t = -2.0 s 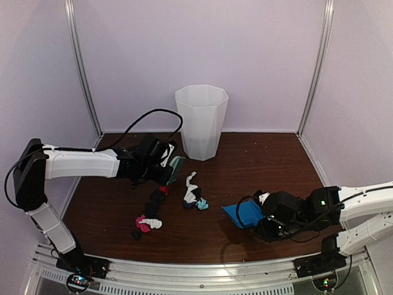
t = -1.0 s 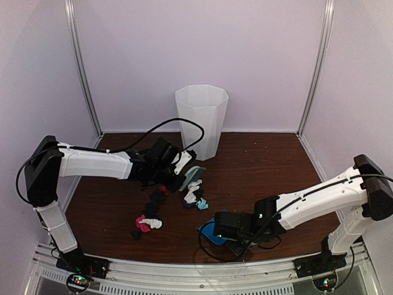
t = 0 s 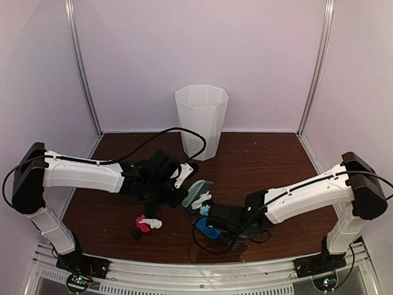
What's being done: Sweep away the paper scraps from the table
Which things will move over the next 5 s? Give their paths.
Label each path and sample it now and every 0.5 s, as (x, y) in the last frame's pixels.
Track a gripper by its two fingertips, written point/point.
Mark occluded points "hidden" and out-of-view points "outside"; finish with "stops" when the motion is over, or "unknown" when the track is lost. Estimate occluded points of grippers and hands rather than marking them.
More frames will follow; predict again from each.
green hand brush: (193, 194) (198, 201) (200, 208) (197, 209) (190, 204) (182, 192) (183, 189) (193, 194) (203, 200) (204, 204) (196, 192)
blue dustpan: (212, 226) (215, 225) (216, 225) (217, 223) (218, 221) (218, 221) (222, 223) (221, 221) (221, 218) (222, 216) (219, 210)
long white paper scrap: (204, 197) (213, 201) (218, 205) (216, 207) (211, 207) (208, 205) (211, 206) (213, 210) (215, 213) (217, 213) (215, 204)
crumpled white paper scrap: (198, 203) (207, 208) (213, 217) (215, 219) (217, 219) (218, 218) hidden hidden (225, 218) (222, 217) (218, 211)
light blue paper scrap: (205, 210) (210, 213) (212, 218) hidden hidden hidden hidden hidden hidden (233, 218) (230, 213)
navy paper scrap: (193, 209) (201, 215) (207, 222) (209, 224) (212, 225) (215, 226) (220, 228) (219, 226) (219, 224) (219, 222) (217, 217)
black paper scrap: (208, 203) (214, 204) hidden hidden hidden hidden hidden hidden hidden hidden (223, 194)
robot's left gripper: (186, 195)/(187, 196) (191, 203)/(192, 204) (193, 208)/(194, 209) (189, 214)/(190, 215) (181, 208)/(182, 209) (169, 193)/(170, 194) (173, 188)/(175, 188) (186, 190)/(187, 191) (197, 200)/(198, 201) (198, 206)/(198, 207) (190, 195)/(191, 196)
robot's right gripper: (229, 237)/(233, 234) (232, 238)/(235, 235) (233, 237)/(236, 234) (233, 237)/(236, 234) (232, 236)/(235, 233) (231, 236)/(235, 233) (239, 235)/(243, 232) (242, 232)/(245, 229) (239, 230)/(242, 227) (237, 230)/(240, 227) (234, 225)/(238, 223)

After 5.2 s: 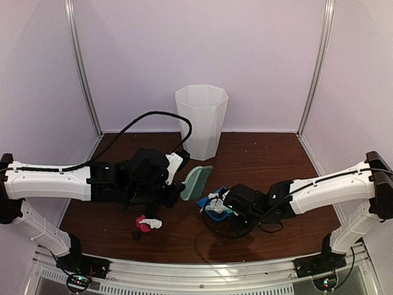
green hand brush: (192, 184) (166, 173) (147, 173) (138, 176) (135, 179) (132, 182) stops
blue dustpan: (217, 206) (213, 197) (204, 183) (191, 169) (181, 140) (175, 108) (182, 97) (187, 87) (188, 73) stops
long white paper scrap: (214, 199) (210, 189) (202, 175) (189, 161) (181, 132) (176, 100) (184, 91) (192, 83) (194, 74) hidden hidden
crumpled white paper scrap: (216, 206) (212, 197) (204, 184) (192, 169) (182, 139) (176, 107) (186, 96) (194, 87) (195, 77) hidden hidden
light blue paper scrap: (228, 210) (224, 202) (216, 189) (203, 173) hidden hidden hidden hidden hidden hidden hidden
navy paper scrap: (215, 213) (211, 205) (203, 191) (190, 177) (181, 148) (175, 115) hidden hidden hidden hidden hidden
black paper scrap: (223, 194) (220, 185) (212, 171) (199, 154) hidden hidden hidden hidden hidden hidden hidden
robot's left gripper: (182, 187)/(183, 188) (158, 178)/(160, 178) (137, 181)/(138, 181) (130, 181)/(132, 181) (125, 186)/(126, 186) (124, 189)/(126, 189) stops
robot's right gripper: (233, 222)/(236, 219) (229, 216)/(233, 213) (220, 202)/(224, 200) (207, 189)/(211, 186) (190, 164)/(194, 162) (185, 126)/(189, 125) (193, 112)/(197, 112) (195, 104)/(199, 104) (191, 89)/(194, 91) (189, 87)/(191, 90) (187, 86)/(188, 89)

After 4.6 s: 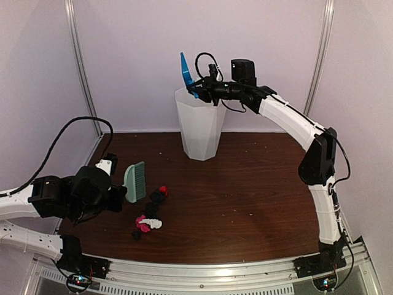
green hand brush: (131, 184) (131, 184) (130, 183) (130, 183) (129, 186) (129, 187) (138, 191) (158, 194) (179, 196) (166, 185) (171, 194)
blue dustpan: (187, 74) (187, 74) (186, 68) (183, 68) (179, 105) (198, 154) (219, 195) (233, 213) (240, 220) (239, 224) (230, 229)
red paper scrap: (163, 191) (163, 191) (163, 191) (163, 191) (163, 191) (163, 191) (163, 191) (173, 187) hidden (187, 193) (187, 193)
round black paper scrap: (157, 197) (157, 197) (157, 197) (157, 197) (157, 197) (157, 197) (157, 197) (174, 195) (200, 200) stops
long black paper scrap: (152, 210) (152, 210) (152, 210) (152, 210) (152, 210) (152, 210) (152, 210) (164, 211) (183, 218) (184, 218) (188, 219)
robot's left gripper: (124, 190)/(125, 190) (124, 190)/(125, 190) (124, 189)/(125, 190) (124, 190)/(125, 190) (122, 191)/(124, 191) (122, 193)/(123, 194) (131, 195)/(133, 195) (153, 196)/(154, 197) (177, 199)/(179, 200) (154, 189)/(155, 189) (152, 204)/(153, 204)
robot's right gripper: (189, 88)/(190, 90) (187, 86)/(188, 89) (188, 81)/(188, 85) (185, 82)/(186, 85) (183, 119)/(186, 121) (211, 175)/(215, 174) (234, 217)/(238, 214) (247, 231)/(251, 228) (255, 237)/(258, 235) (255, 241)/(258, 238) (252, 248)/(255, 245)

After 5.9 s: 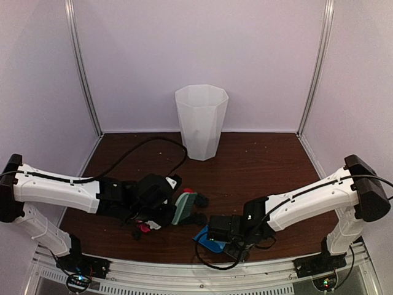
green hand brush: (180, 209) (193, 220) (192, 209) (174, 179) (171, 174) (182, 182) (194, 193) (200, 201) (203, 202) (198, 191) (177, 180)
blue dustpan: (214, 238) (211, 237) (214, 234) (217, 225) (215, 220) (213, 219) (213, 219) (214, 221) (214, 219) (212, 212) (208, 204)
red paper scrap: (187, 193) hidden (187, 193) (187, 193) (187, 193) (191, 195) (200, 204) (206, 213) (210, 217) (213, 211) (209, 202)
round black paper scrap: (200, 200) (200, 200) hidden (200, 200) (200, 200) (202, 201) hidden hidden hidden (218, 202) (216, 194)
long black paper scrap: (195, 219) hidden (211, 233) (210, 223) (207, 219) (206, 218) (206, 219) (209, 223) (211, 224) (211, 218) (208, 210)
robot's left gripper: (173, 211)/(174, 212) (185, 222)/(186, 223) (182, 212)/(183, 213) (170, 180)/(171, 180) (163, 174)/(164, 175) (178, 181)/(179, 182) (189, 195)/(190, 195) (195, 203)/(196, 204) (197, 205)/(198, 206) (190, 194)/(191, 194) (170, 179)/(171, 180)
robot's right gripper: (235, 249)/(237, 245) (231, 248)/(234, 244) (235, 248)/(237, 245) (237, 241)/(240, 238) (233, 230)/(236, 227) (232, 229)/(235, 226) (232, 230)/(234, 227) (235, 234)/(238, 231) (231, 234)/(234, 231) (228, 229)/(231, 226) (227, 225)/(230, 223)

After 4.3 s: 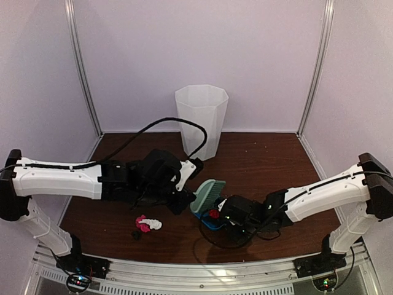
green hand brush: (202, 197) (188, 180) (154, 179) (133, 176) (130, 177) (128, 177) (128, 178) (128, 178) (129, 179) (131, 180) (132, 180)
blue dustpan: (212, 214) (210, 207) (204, 196) (187, 179) (175, 153) (173, 131) (172, 113) (174, 103) (178, 94) (182, 84) (185, 72)
red paper scrap: (214, 213) (211, 206) (206, 195) (190, 175) (180, 150) (178, 127) (178, 109) (181, 100) (184, 92) (188, 83) (191, 72)
round black paper scrap: (219, 203) (217, 197) (213, 186) (198, 166) (188, 143) (186, 124) (186, 110) (188, 101) (191, 93) (194, 86) (195, 78)
long black paper scrap: (212, 220) (210, 213) (205, 202) (188, 184) (176, 158) (174, 134) (173, 116) (175, 106) (179, 96) (183, 85) (188, 72)
robot's left gripper: (193, 198)/(194, 199) (178, 180)/(179, 181) (145, 183)/(146, 184) (125, 183)/(126, 183) (123, 184)/(124, 184) (121, 184)/(123, 184) (122, 184)/(123, 184) (122, 185)/(123, 186) (122, 186)/(124, 186) (125, 187)/(126, 187) (126, 187)/(128, 187)
robot's right gripper: (229, 231)/(232, 228) (227, 227)/(231, 224) (220, 216)/(224, 213) (205, 198)/(209, 195) (195, 174)/(199, 171) (190, 151)/(194, 149) (187, 134)/(191, 133) (189, 121)/(193, 120) (188, 112)/(192, 112) (191, 103)/(194, 103) (186, 89)/(188, 90)

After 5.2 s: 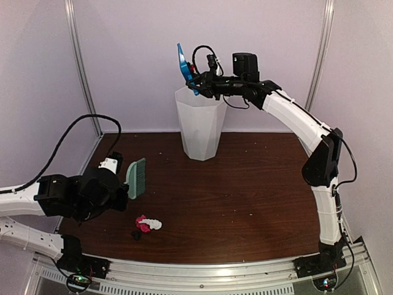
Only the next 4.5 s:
green hand brush: (132, 180) (131, 180) (130, 180) (129, 180) (126, 181) (121, 193) (119, 210) (124, 223) (144, 219) (164, 214)
blue dustpan: (186, 67) (185, 63) (184, 65) (180, 94) (196, 148) (215, 194) (225, 214) (227, 226) (227, 242) (220, 250)
pink paper scrap: (142, 224) (142, 224) (142, 224) (142, 224) (142, 224) (142, 224) (142, 224) (143, 224) (159, 221) (177, 216)
small white paper scrap: (152, 224) (152, 224) (152, 224) (152, 224) (152, 224) (152, 224) (152, 224) (152, 224) (167, 225) (180, 223)
small black paper scrap: (136, 235) (136, 235) (136, 235) (136, 235) (136, 235) (136, 235) (136, 235) (136, 235) (151, 233) (167, 228)
robot's left gripper: (126, 187)/(127, 187) (125, 188)/(127, 188) (124, 187)/(125, 187) (122, 187)/(123, 187) (120, 190)/(121, 190) (115, 194)/(117, 194) (112, 211)/(114, 212) (118, 223)/(119, 223) (137, 221)/(139, 221) (161, 214)/(162, 214)
robot's right gripper: (188, 84)/(190, 86) (187, 77)/(187, 80) (186, 78)/(185, 81) (180, 99)/(181, 101) (212, 164)/(215, 163) (231, 219)/(234, 216) (242, 233)/(245, 230) (245, 242)/(248, 239) (248, 258)/(251, 255) (244, 263)/(246, 260)

